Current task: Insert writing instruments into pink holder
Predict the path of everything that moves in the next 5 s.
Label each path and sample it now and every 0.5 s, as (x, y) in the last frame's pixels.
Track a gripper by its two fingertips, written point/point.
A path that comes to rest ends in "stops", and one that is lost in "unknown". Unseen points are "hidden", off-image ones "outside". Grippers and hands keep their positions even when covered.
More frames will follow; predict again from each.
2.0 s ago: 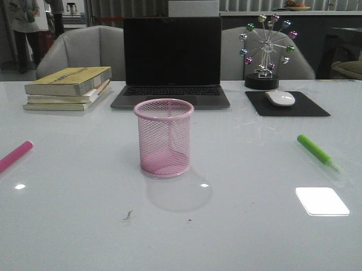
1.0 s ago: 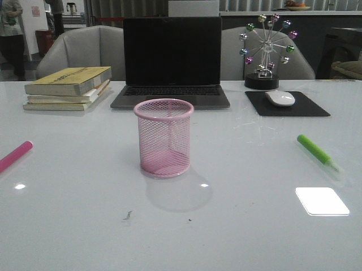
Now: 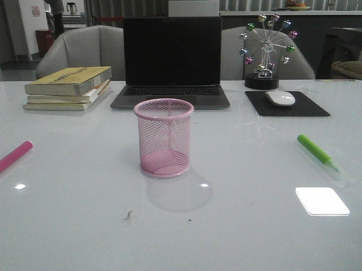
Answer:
green highlighter: (320, 155) (320, 155) (320, 155) (320, 155) (320, 155) (320, 155) (320, 155) (320, 155) (320, 155) (320, 156) (310, 149)
robot's right gripper: outside outside outside outside outside (351, 89)/outside (314, 120)/(339, 120) (294, 147)/(318, 146) (297, 145)/(319, 143) (295, 153)/(318, 151) (299, 152)/(313, 151)

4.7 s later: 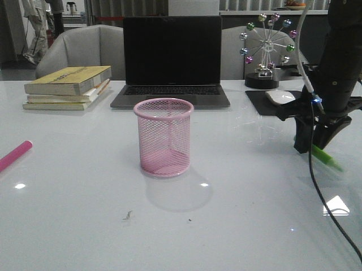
green highlighter: (320, 155) (299, 144) (238, 34) (169, 38) (166, 70) (163, 103) (161, 122) stops
robot's right gripper: (300, 153)/(314, 151) (283, 140)/(297, 140) (222, 20)/(236, 22) (157, 26)/(172, 26) (147, 62)/(163, 59) (147, 67)/(163, 65) (142, 67)/(167, 62) (174, 21)/(200, 19) outside outside outside

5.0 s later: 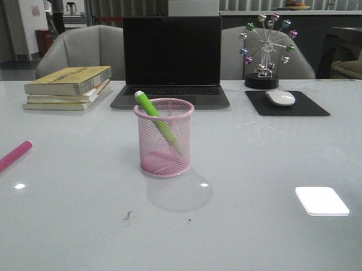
pink highlighter: (12, 158) (12, 158) (12, 158) (12, 158) (12, 158) (12, 158) (17, 125) (54, 52) (124, 1) (153, 29) (162, 73)
robot's left gripper: outside outside/(11, 79) outside/(25, 127) (5, 143)/(32, 145) (7, 156)/(33, 158) (14, 157)/(26, 158) (24, 130)/(35, 131) (52, 7)/(63, 7) outside outside (164, 49)/(174, 47)

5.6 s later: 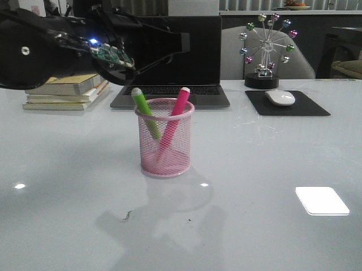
green highlighter: (151, 124) (158, 128) (162, 130) stops
robot's left gripper: (161, 50)/(184, 46) outside outside outside outside stops

